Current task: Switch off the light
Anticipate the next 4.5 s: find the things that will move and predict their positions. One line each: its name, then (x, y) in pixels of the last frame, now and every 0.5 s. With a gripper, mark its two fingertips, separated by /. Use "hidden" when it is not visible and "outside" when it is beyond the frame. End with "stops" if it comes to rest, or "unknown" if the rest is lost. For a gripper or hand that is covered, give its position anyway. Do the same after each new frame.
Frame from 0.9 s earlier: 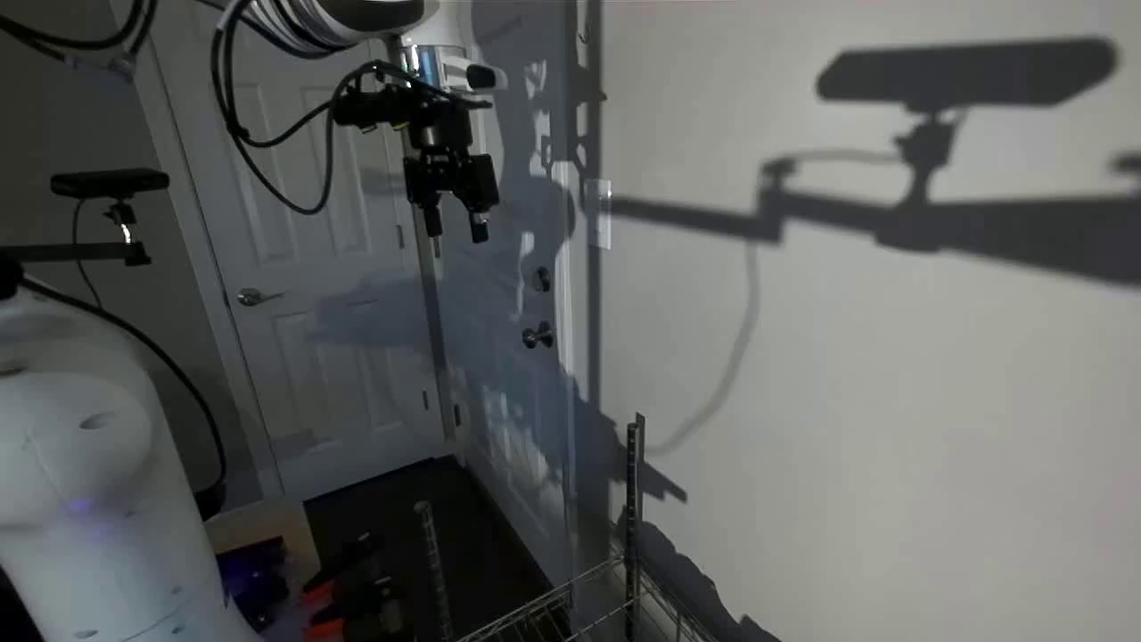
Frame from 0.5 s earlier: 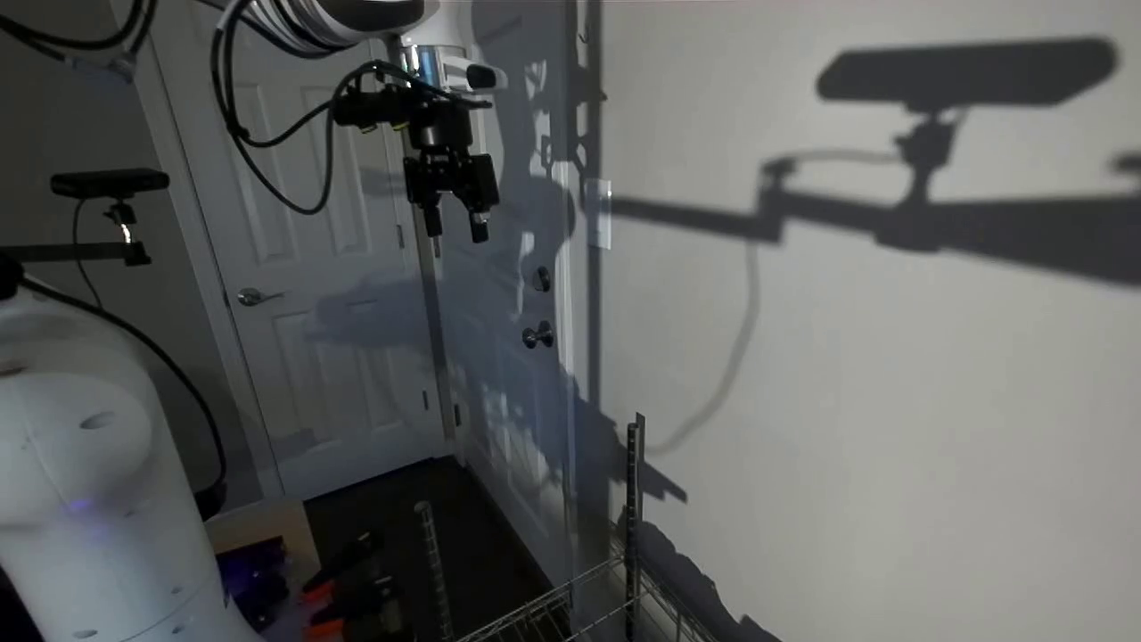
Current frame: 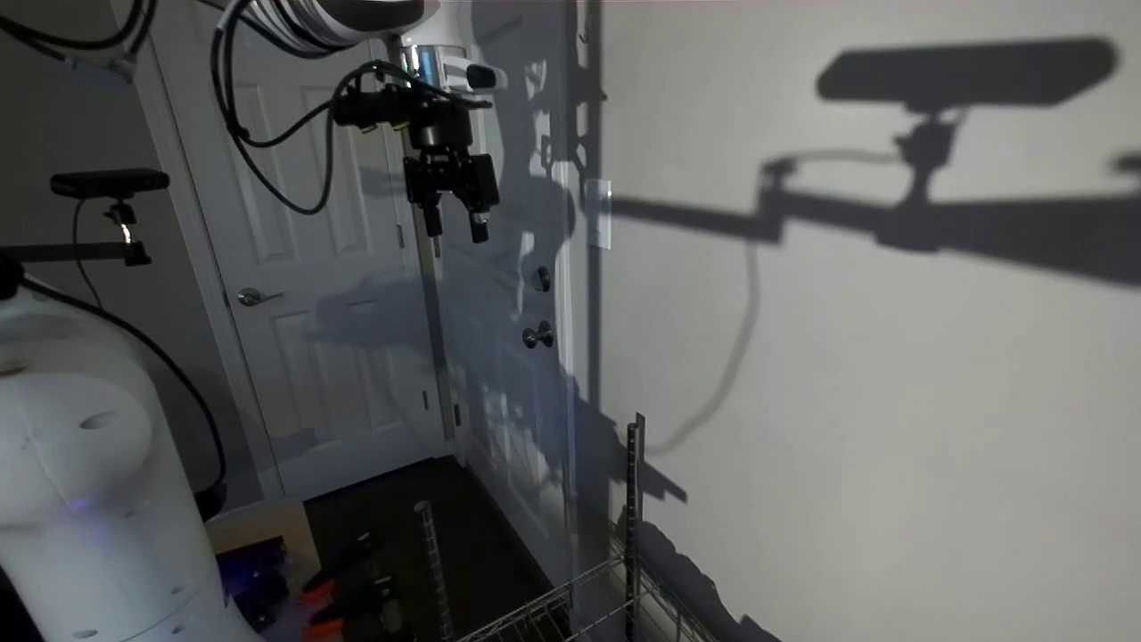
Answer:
black robot gripper: (435, 234)/(480, 239) (440, 239)/(476, 244) (483, 255)/(498, 257) (522, 259)/(528, 259) (546, 251)/(551, 251) (548, 241)/(553, 242) (550, 232)/(555, 234) (552, 225)/(558, 226) (560, 218)/(565, 218) (569, 212)/(574, 214)

